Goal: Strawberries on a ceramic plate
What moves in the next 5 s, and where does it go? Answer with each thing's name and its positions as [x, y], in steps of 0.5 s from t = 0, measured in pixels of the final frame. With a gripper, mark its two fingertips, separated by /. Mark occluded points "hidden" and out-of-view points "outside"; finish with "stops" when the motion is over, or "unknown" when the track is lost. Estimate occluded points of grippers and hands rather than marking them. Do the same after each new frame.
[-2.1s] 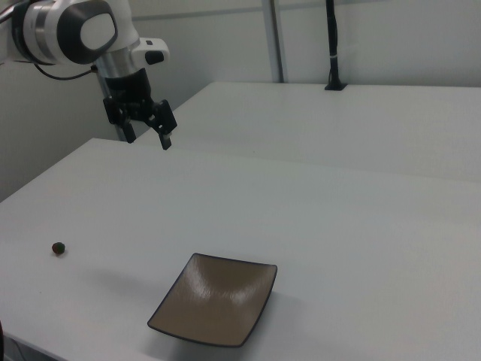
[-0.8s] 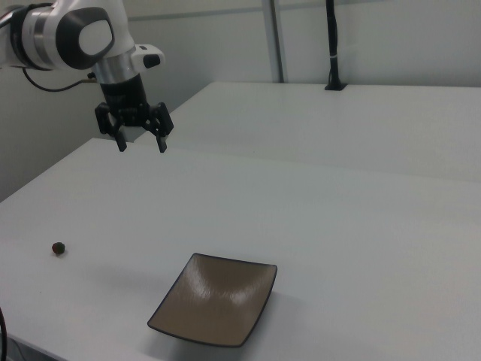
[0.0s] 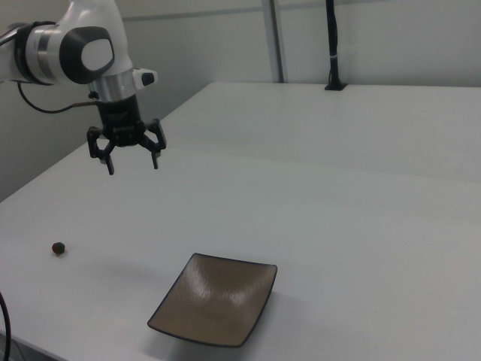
small red and green strawberry: [59, 248] [59, 248] [59, 248] [59, 248] [59, 248] [59, 248] [59, 248] [59, 248] [59, 248] [59, 248] [75, 230]
gripper: [157, 166]/[115, 171] [120, 169]/[78, 174] [65, 181]/[25, 185] [48, 197]/[12, 196] [51, 216]/[17, 212] [58, 236]/[24, 235] [66, 244]/[33, 243] [68, 245]/[37, 245] [63, 248]/[44, 248] [61, 248]/[49, 249] [71, 236]/[58, 237]

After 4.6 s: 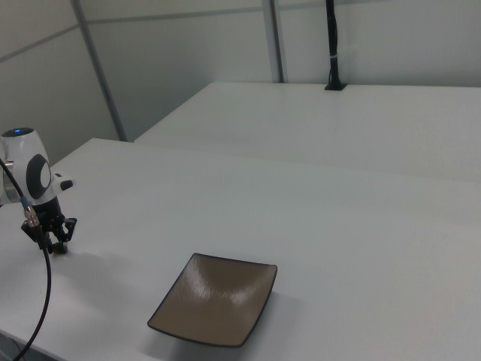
small red and green strawberry: [59, 248] [80, 224] [102, 199] [124, 175] [163, 198] [197, 226] [207, 265] [211, 285] [211, 292] [212, 300] [212, 300]
gripper: [62, 248]/[50, 249] [77, 224]/[65, 224] [102, 185]/[89, 185] [140, 177]/[125, 177] [190, 190]/[175, 189] [215, 238]/[199, 236] [223, 280]/[208, 277] [229, 305]/[214, 302] [247, 299]/[206, 291] [232, 207]/[190, 200] [196, 143]/[159, 137]

